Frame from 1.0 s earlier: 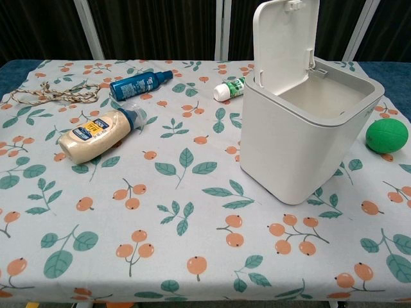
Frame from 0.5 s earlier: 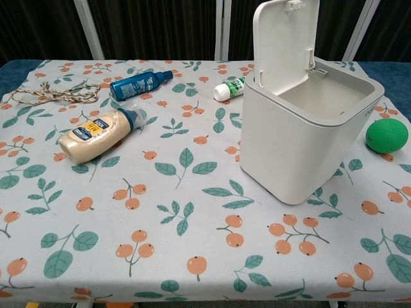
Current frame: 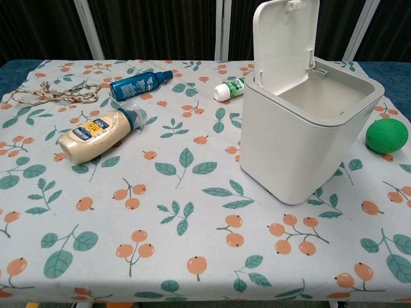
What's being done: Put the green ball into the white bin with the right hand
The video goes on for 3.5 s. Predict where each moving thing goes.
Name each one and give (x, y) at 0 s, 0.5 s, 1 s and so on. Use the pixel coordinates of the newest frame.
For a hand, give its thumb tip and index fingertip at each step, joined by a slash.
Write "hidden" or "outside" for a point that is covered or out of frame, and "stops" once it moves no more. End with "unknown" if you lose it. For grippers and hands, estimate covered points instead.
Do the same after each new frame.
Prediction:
green ball: (387, 135) (387, 135) (387, 135) (392, 127) (404, 75) (375, 40) (333, 61) hidden
black five-fingered robot hand: outside (403, 157)/(379, 102) (390, 158)/(371, 123) (395, 147)/(373, 116) outside (377, 70)/(342, 28) (346, 90)/(305, 44) (378, 88)/(323, 21)

